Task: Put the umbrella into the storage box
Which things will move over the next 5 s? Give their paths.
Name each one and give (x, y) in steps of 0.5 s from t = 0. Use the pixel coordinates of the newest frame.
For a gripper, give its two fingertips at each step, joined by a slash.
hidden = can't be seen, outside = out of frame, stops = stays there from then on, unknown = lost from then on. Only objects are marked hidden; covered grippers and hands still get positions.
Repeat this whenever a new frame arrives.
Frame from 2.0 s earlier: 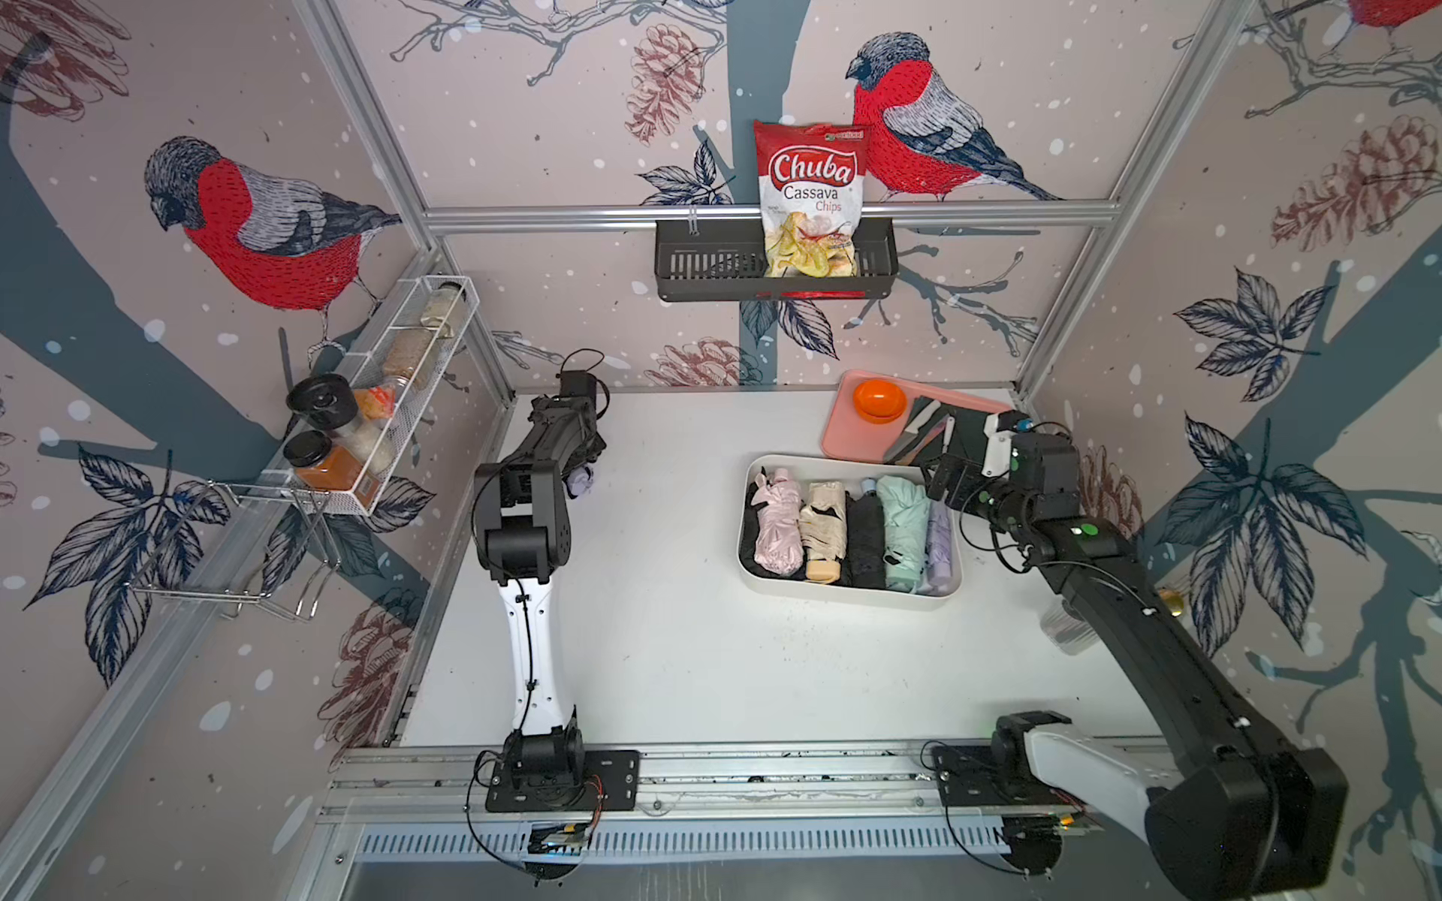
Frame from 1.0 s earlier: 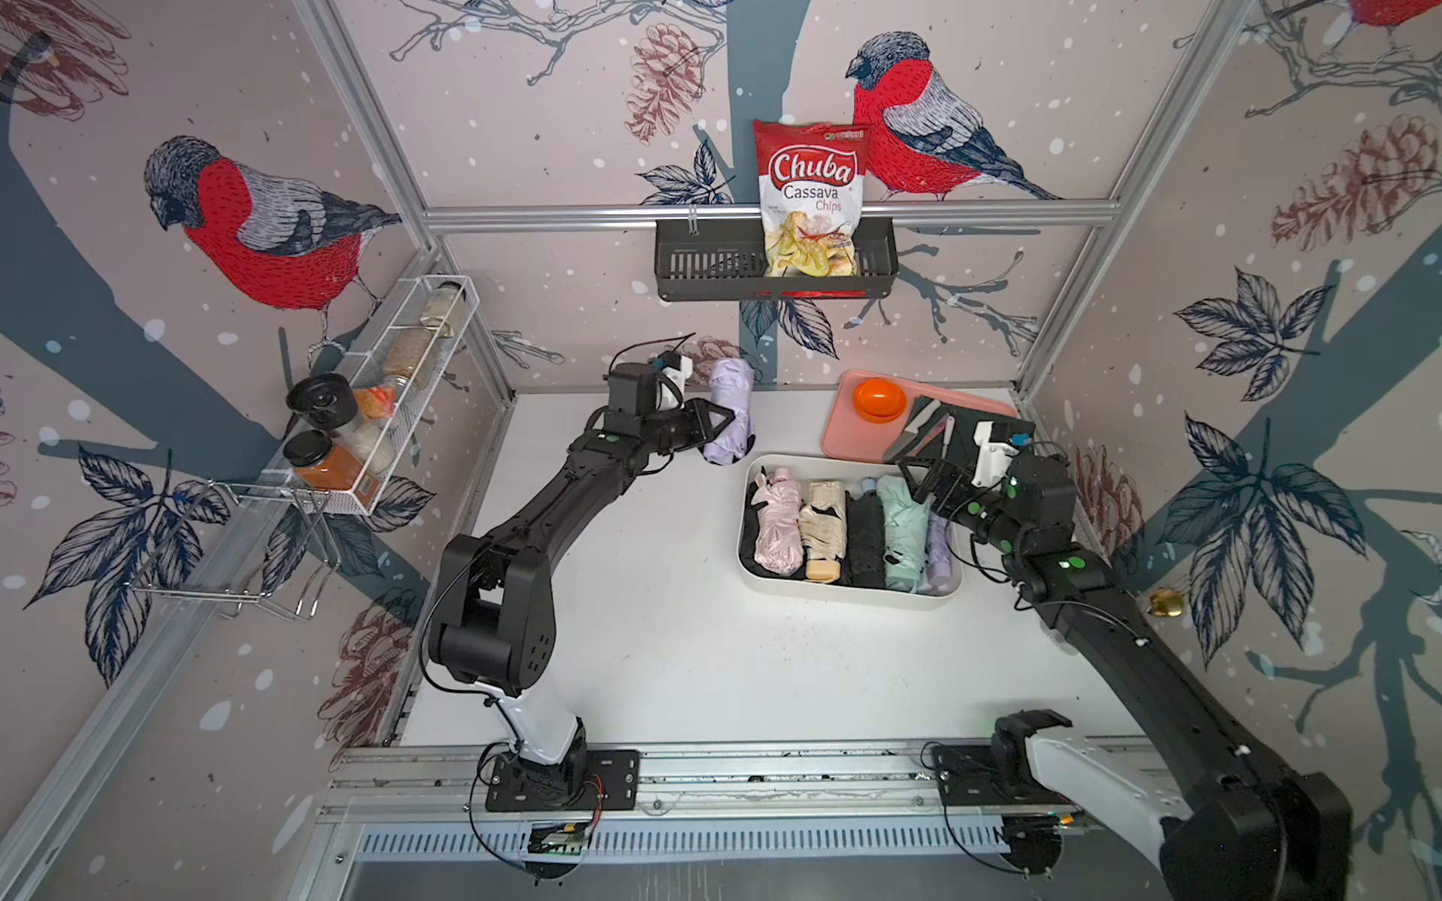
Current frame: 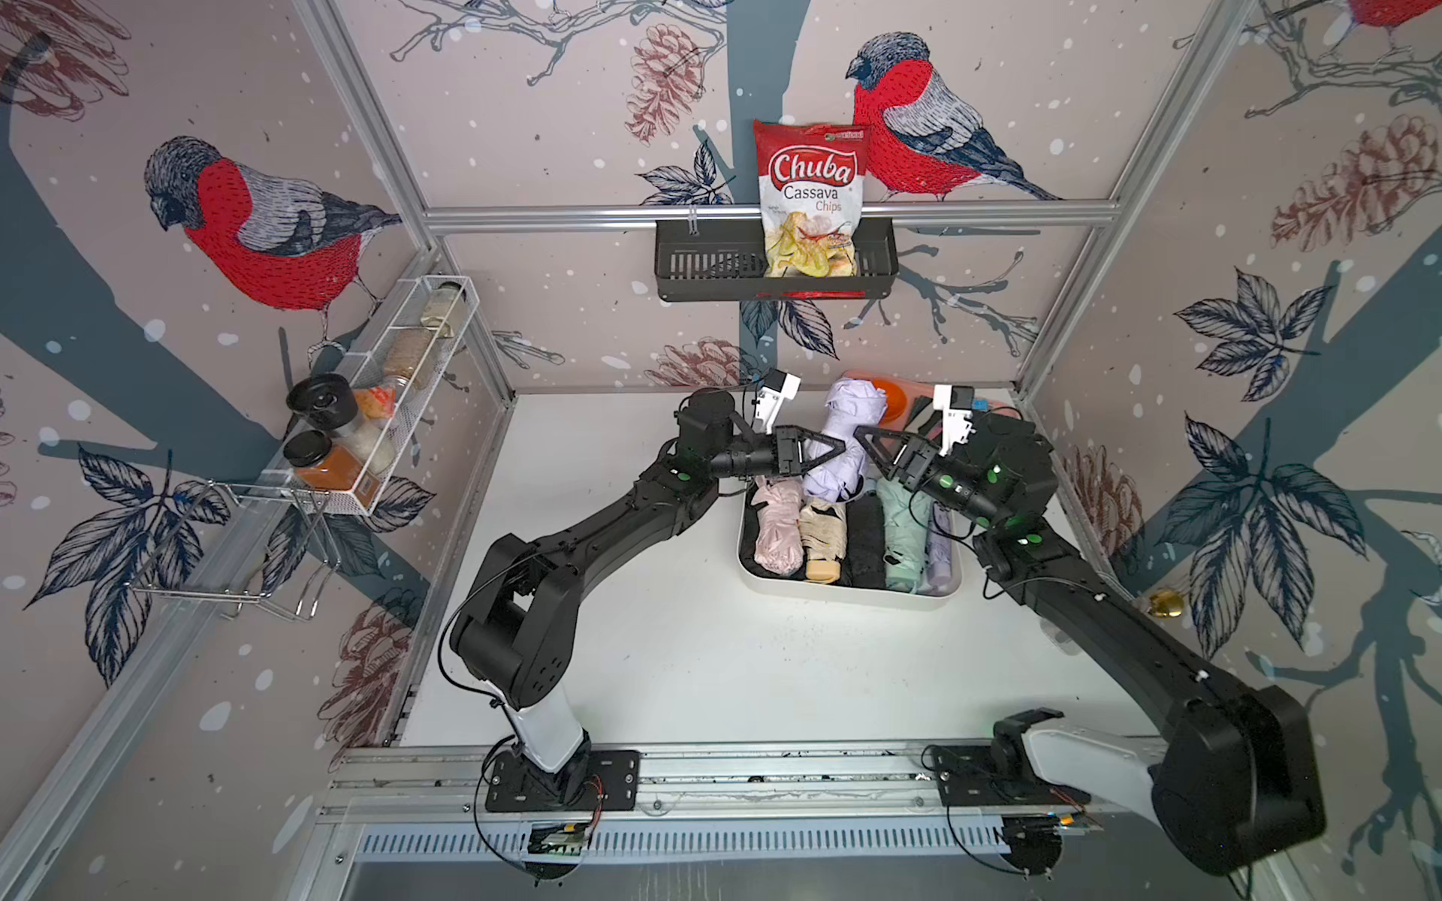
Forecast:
lilac folded umbrella: (845, 441) (848, 445) (891, 460) (957, 501) (956, 528) (942, 536) (934, 539) (935, 543) (935, 541) (933, 541) (924, 533)
robot's left gripper: (838, 448)/(844, 447) (846, 454)/(852, 453) (817, 447)/(841, 445) (725, 474)/(766, 468) (713, 495)/(753, 488) (721, 501)/(746, 498) stops
robot's right gripper: (857, 431)/(871, 434) (852, 429)/(860, 431) (890, 430)/(894, 431) (973, 487)/(981, 491) (971, 522)/(978, 527) (944, 516)/(950, 520) (941, 526)/(946, 530) (935, 521)/(955, 536) (947, 525)/(970, 541) (948, 511)/(961, 521) (934, 507)/(941, 512)

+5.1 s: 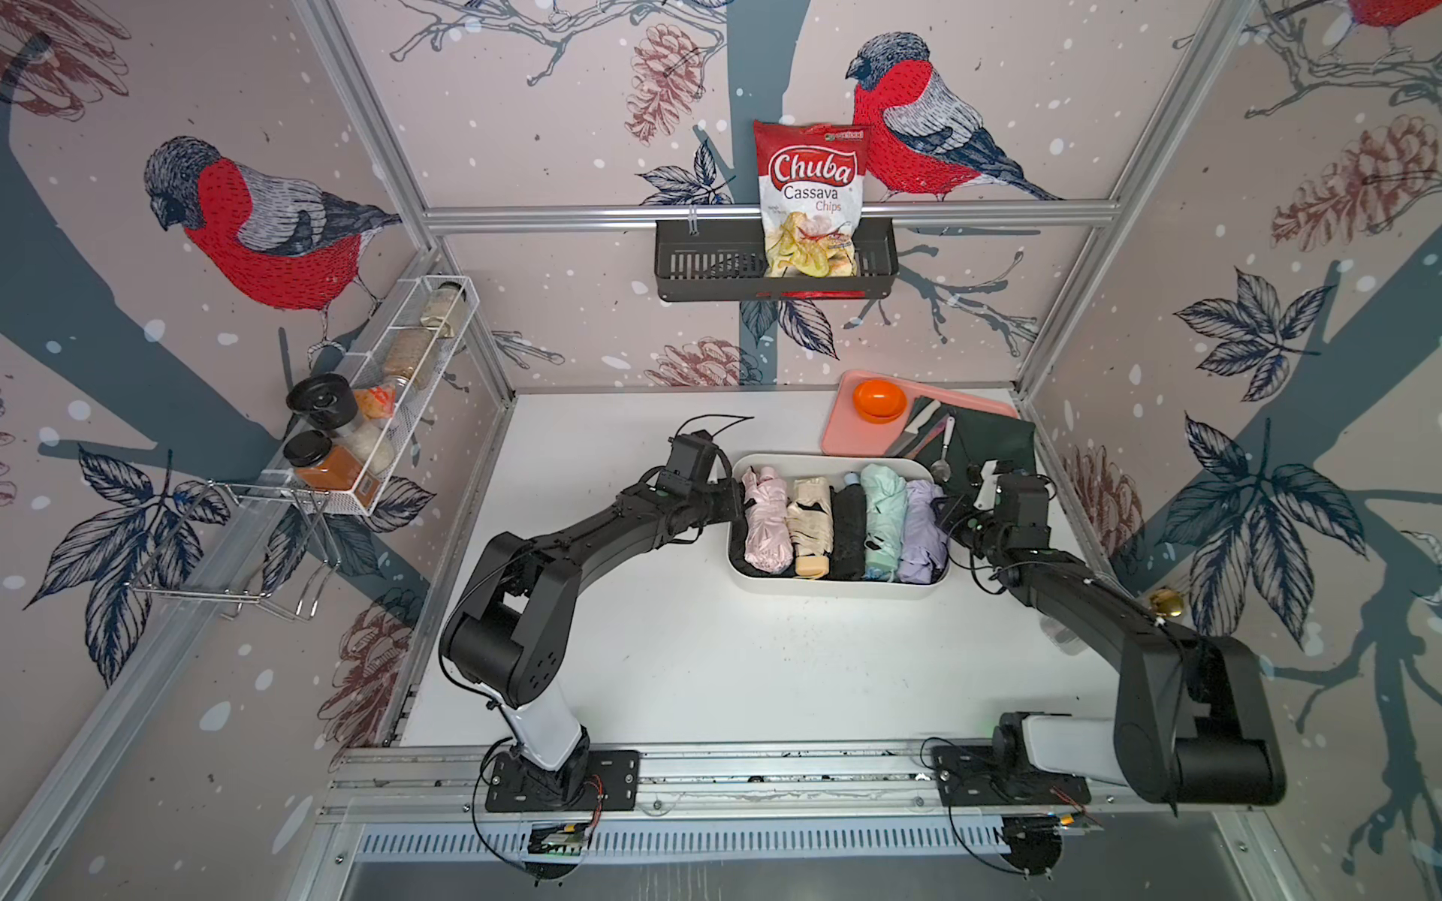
robot's left gripper: (726, 502)/(746, 499) (724, 503)/(739, 500) (718, 498)/(735, 495) (708, 494)/(725, 490) (705, 497)/(722, 494) (708, 505)/(723, 502) (708, 509)/(723, 506) (702, 501)/(718, 497) (689, 490)/(709, 485) (682, 492)/(702, 486) (656, 482)/(676, 474)
robot's right gripper: (932, 506)/(938, 511) (926, 507)/(930, 510) (923, 505)/(940, 514) (931, 524)/(954, 537) (915, 499)/(951, 515) (903, 500)/(930, 508) (879, 502)/(897, 507) (879, 503)/(910, 511) (896, 498)/(922, 505) (892, 520)/(909, 525) (865, 490)/(882, 494)

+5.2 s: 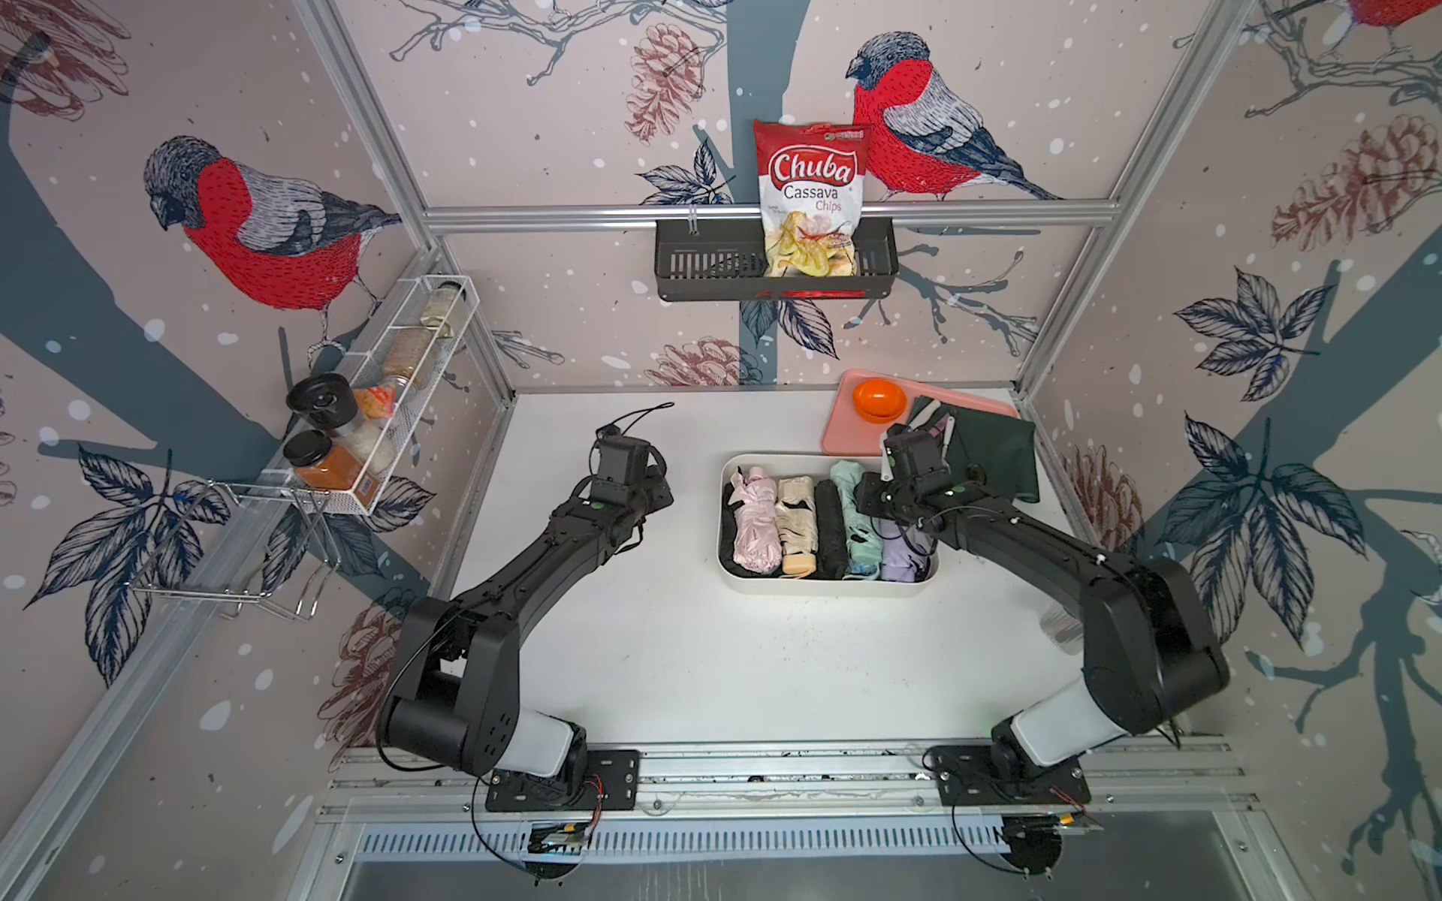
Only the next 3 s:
robot's left gripper: (641, 488)/(660, 480) (614, 490)/(636, 479) (578, 492)/(619, 481) (559, 494)/(615, 486) (552, 497)/(609, 491) (551, 516)/(606, 508) (552, 510)/(607, 503)
robot's right gripper: (854, 492)/(869, 495) (854, 483)/(874, 486) (939, 474)/(994, 495) (989, 499)/(1045, 526) (980, 499)/(1037, 520) (961, 515)/(1017, 528) (957, 497)/(1012, 507)

